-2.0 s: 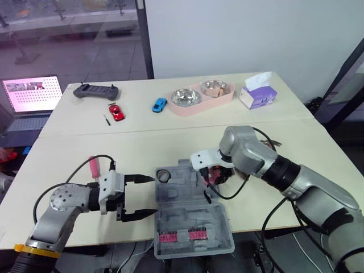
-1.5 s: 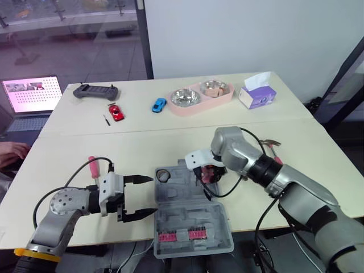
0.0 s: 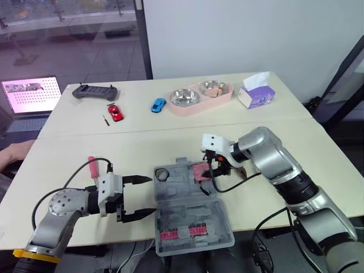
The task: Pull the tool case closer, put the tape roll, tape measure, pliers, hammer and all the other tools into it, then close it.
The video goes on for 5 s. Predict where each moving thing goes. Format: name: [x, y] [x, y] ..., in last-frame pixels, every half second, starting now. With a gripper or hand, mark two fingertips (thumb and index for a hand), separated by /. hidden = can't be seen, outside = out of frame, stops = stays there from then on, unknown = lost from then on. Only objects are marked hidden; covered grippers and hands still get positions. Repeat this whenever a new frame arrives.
left gripper: [153, 179]/[157, 209] [152, 179]/[156, 209] [150, 179]/[156, 208] [150, 179]/[156, 208] [150, 178]/[156, 207] [141, 175]/[147, 203] [93, 183]/[104, 205] [66, 190]/[80, 209] [86, 189]/[99, 211] [118, 186]/[128, 212] [149, 183]/[158, 213]
right gripper: [201, 175]/[205, 162] [198, 171]/[199, 164] [193, 167]/[196, 160] [200, 172]/[202, 166] [202, 174]/[204, 170] [215, 164]/[217, 158] [265, 185]/[277, 173] [293, 204]/[312, 188] [281, 198]/[298, 185] [260, 187]/[275, 179] [240, 176]/[252, 172]
human hand: [30, 149]/[37, 142] [30, 148]/[37, 142] [29, 148]/[38, 140] [28, 151]/[36, 144] [28, 153]/[36, 146] [29, 153]/[38, 143] [29, 152]/[37, 142] [20, 147]/[25, 138] [13, 139]/[16, 132] [10, 133]/[12, 125] [7, 126]/[9, 119]

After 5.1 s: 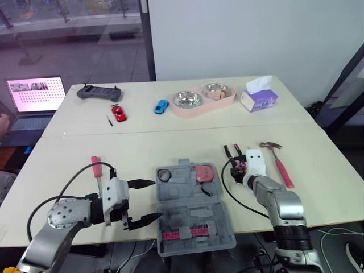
pink and black pliers: [238, 163] [219, 167] [201, 170] [188, 176] [183, 186] [181, 187] [179, 186] [178, 187] stops
left gripper: [156, 183]/[164, 213] [146, 183]/[154, 212] [137, 184]/[144, 212] [132, 185]/[138, 212] [133, 186]/[141, 213] [135, 186]/[142, 214] [136, 186]/[143, 214] [136, 186]/[143, 214] [136, 186]/[143, 213] [139, 178]/[148, 205] [140, 175]/[148, 203]
right gripper: [236, 173]/[247, 171] [224, 174]/[230, 170] [212, 174]/[214, 169] [202, 178]/[202, 172] [196, 186]/[196, 180] [192, 187]/[192, 180] [190, 187]/[189, 180] [188, 190]/[187, 180] [180, 187]/[181, 179] [168, 183]/[170, 178] [167, 184]/[168, 180]

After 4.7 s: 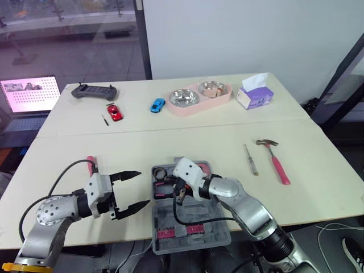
gray tool case: [189, 208] [190, 209] [190, 210] [190, 210] [190, 210] [191, 210] [192, 209] [193, 201] [194, 192] [195, 186] [194, 185]
pink tape measure: [200, 171] [200, 173] [201, 175] [199, 175] [200, 175] [201, 174] [202, 173] [205, 168] [208, 162] [209, 159] [208, 158]
pink and black pliers: [179, 189] [179, 190] [180, 192] [179, 192] [179, 192] [180, 191] [180, 190] [183, 183] [186, 176] [187, 171] [187, 170]
clear tester screwdriver: [251, 160] [251, 163] [251, 165] [249, 164] [251, 164] [252, 164] [254, 163] [256, 164] stops
left gripper: [142, 173]/[151, 200] [139, 176]/[147, 205] [136, 180]/[142, 209] [136, 178]/[142, 208] [136, 180]/[142, 209] [137, 186]/[142, 211] [146, 203]/[147, 205] [154, 194]/[155, 196] [162, 185]/[163, 187] [167, 179]/[168, 181] [166, 179]/[167, 180]
right gripper: [164, 182]/[165, 178] [168, 185]/[170, 181] [173, 188]/[175, 185] [166, 186]/[168, 183] [176, 194]/[178, 191] [185, 197]/[187, 193] [227, 201]/[229, 198] [224, 193]/[225, 190] [220, 185]/[222, 182] [218, 179]/[219, 177] [217, 179]/[218, 177]
human hand: outside outside outside outside [12, 129]/[18, 135] [18, 126]/[25, 133] [7, 119]/[16, 130] [7, 116]/[16, 128] [7, 114]/[16, 126] [7, 113]/[16, 125] outside

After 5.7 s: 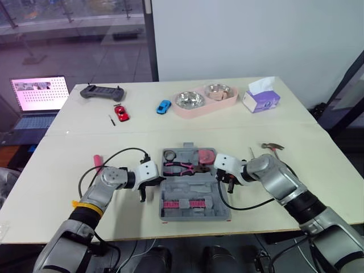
clear tester screwdriver: [257, 164] [254, 163] [254, 163] [256, 163] [256, 163] [255, 163] [255, 163] [254, 162] [250, 174] [238, 194] [238, 194]
left gripper: [166, 178]/[166, 179] [145, 180]/[148, 183] [96, 183]/[106, 193] [55, 187]/[71, 203] [89, 184]/[101, 205] [130, 179]/[138, 206] [152, 177]/[158, 207] [151, 177]/[158, 206] [149, 178]/[156, 207] [150, 178]/[155, 208] [152, 172]/[158, 201]
right gripper: [216, 178]/[217, 176] [230, 179]/[234, 175] [278, 185]/[292, 177] [317, 190]/[339, 178] [290, 184]/[313, 173] [261, 174]/[283, 167] [244, 167]/[265, 166] [248, 166]/[259, 165] [248, 178]/[254, 177] [237, 197]/[242, 196] [232, 191]/[249, 191]

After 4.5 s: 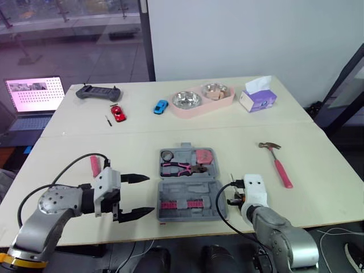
clear tester screwdriver: [238, 194] [238, 194] [238, 194] [237, 193] [235, 190] [233, 186] [231, 183] [239, 189] [240, 191] [243, 192] [243, 192]
left gripper: [150, 178]/[155, 208] [152, 172]/[158, 201] [153, 173]/[159, 201] [156, 173]/[161, 202] [154, 174]/[160, 203] [152, 175]/[158, 203] [150, 175]/[157, 204] [153, 173]/[160, 201] [154, 171]/[160, 199] [152, 172]/[160, 200] [154, 168]/[160, 196]
right gripper: [237, 197]/[242, 196] [232, 191]/[249, 191] [238, 171]/[242, 149] [225, 196]/[246, 196] [226, 191]/[242, 192] [227, 187]/[238, 188] [229, 183]/[233, 184] [236, 189]/[239, 186] [235, 190]/[241, 188] [234, 194]/[252, 193] [230, 195]/[250, 194]

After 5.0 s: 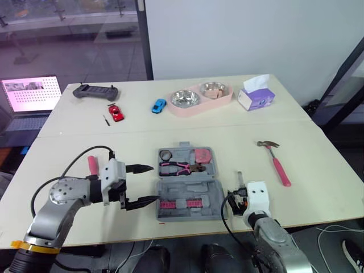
clear tester screwdriver: [243, 192] [240, 191] [216, 182] [190, 175] [183, 181] [182, 182] [180, 184] [178, 185] [176, 185] stops
left gripper: [154, 168]/[160, 196] [154, 167]/[160, 196] [145, 171]/[150, 199] [136, 175]/[141, 203] [136, 178]/[142, 206] stops
right gripper: [230, 195]/[250, 194] [236, 196]/[244, 195] [216, 186]/[220, 184] [194, 178]/[196, 174] [188, 183]/[188, 179] [186, 185]/[187, 181] [185, 186]/[185, 182] [181, 187]/[181, 183] [179, 186]/[180, 182] [181, 182]/[182, 178] [183, 179]/[184, 175]

